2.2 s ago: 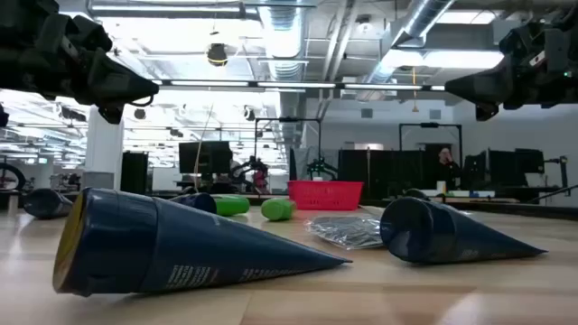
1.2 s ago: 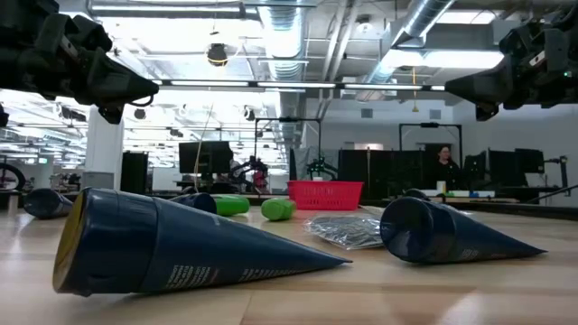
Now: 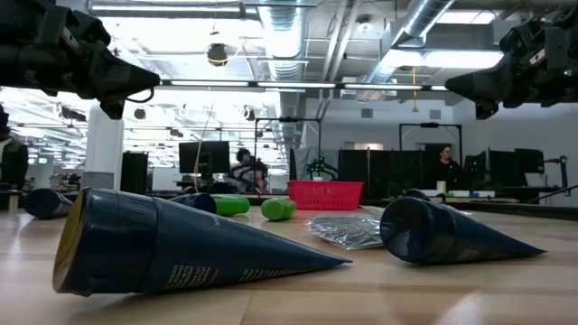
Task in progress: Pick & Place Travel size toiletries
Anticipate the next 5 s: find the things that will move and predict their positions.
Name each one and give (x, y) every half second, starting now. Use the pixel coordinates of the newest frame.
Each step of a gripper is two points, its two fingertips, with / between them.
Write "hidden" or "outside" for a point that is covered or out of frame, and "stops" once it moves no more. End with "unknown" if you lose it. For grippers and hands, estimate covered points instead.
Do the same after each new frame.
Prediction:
clear plastic bag of small items: (435, 215) (435, 215) (435, 215) (435, 215) (435, 215) (435, 215) (435, 215) (435, 215) (420, 204) (356, 160) (315, 120)
robot's right gripper: (444, 84)/(444, 84) (456, 23)/(456, 23) outside (389, 21)/(391, 29) (408, 113)/(397, 120) (410, 164)/(394, 168) (413, 209)/(400, 207) (416, 217)/(408, 216) (410, 213)/(409, 213) (340, 149)/(340, 149) (319, 117)/(319, 117)

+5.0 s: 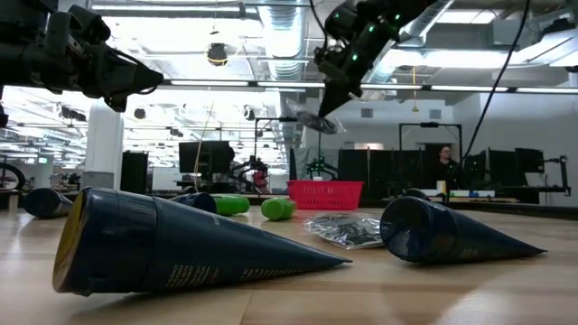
clear plastic bag of small items: (315, 120) (321, 151) (325, 179) (325, 194) stops
clear plastic bag of small items: (349, 231) (349, 231) (349, 231) (349, 231) (349, 231) (349, 231) (349, 231) (346, 229) (341, 224) (337, 219) (309, 169)
robot's right gripper: (319, 117)/(319, 117) (323, 162)/(323, 162) (326, 163)/(330, 162) (328, 104)/(333, 116) (355, 39)/(350, 62) (361, 34)/(350, 73) (371, 122)/(357, 144) (368, 224)/(356, 224) (364, 225)/(360, 224) (356, 215)/(356, 215) (311, 148)/(311, 148)

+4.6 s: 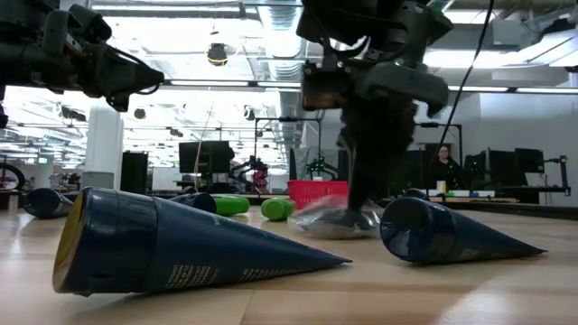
clear plastic bag of small items: (336, 218) (303, 157) (295, 134) (308, 152) (318, 176) (323, 189) stops
robot's left gripper: (164, 79)/(164, 79) (164, 78)/(164, 78) (164, 76)/(164, 76) (164, 76)/(164, 75) (164, 75)/(164, 74) (166, 66)/(164, 62) (189, 64)/(186, 49) (230, 111)/(236, 100) (225, 171)/(234, 164) (218, 199)/(232, 197) (212, 209)/(224, 210)
robot's right gripper: (347, 204)/(347, 204) (302, 137)/(302, 137) (306, 124)/(306, 124) (323, 144)/(323, 144) (329, 171)/(330, 171) (310, 144)/(324, 149) (343, 14)/(349, 28) outside outside outside outside

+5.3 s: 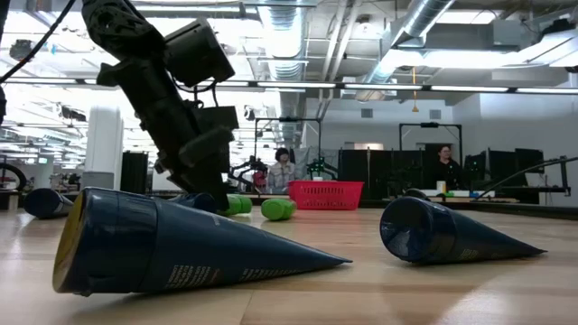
small green bottle: (220, 205) (224, 147) hidden hidden hidden hidden hidden hidden hidden hidden hidden
robot's left gripper: (216, 206)/(224, 206) (228, 115)/(231, 98) outside outside outside outside outside outside outside (102, 69)/(20, 27) (202, 132)/(215, 129)

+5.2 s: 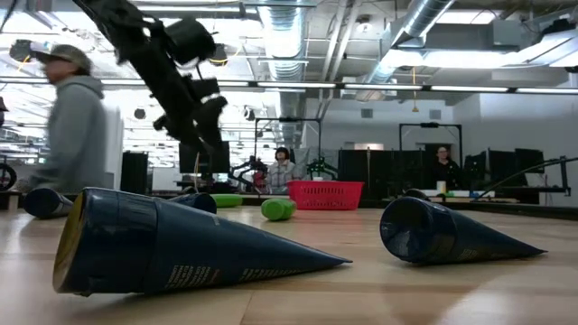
small green bottle: (222, 200) (222, 200) (224, 200) (227, 200) (229, 199) (233, 179) hidden hidden hidden hidden hidden
robot's left gripper: (206, 152)/(222, 151) (215, 179)/(231, 182) (212, 189)/(229, 190) (210, 203)/(226, 205) (213, 204)/(223, 205) (221, 185)/(230, 183) (193, 88)/(197, 71) outside outside outside outside

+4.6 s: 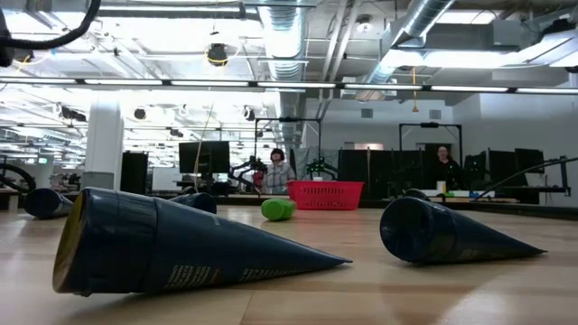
small green bottle: (278, 209) (278, 209) (278, 209) (278, 209) (278, 209) (274, 209) (271, 209) (266, 208) hidden hidden hidden
robot's left gripper: outside outside (201, 55)/(200, 36) (269, 115)/(293, 101) (271, 169)/(303, 162) (267, 178)/(301, 172) (257, 217)/(293, 215) (260, 211)/(280, 209) (266, 184)/(286, 180) (189, 48)/(171, 15) outside

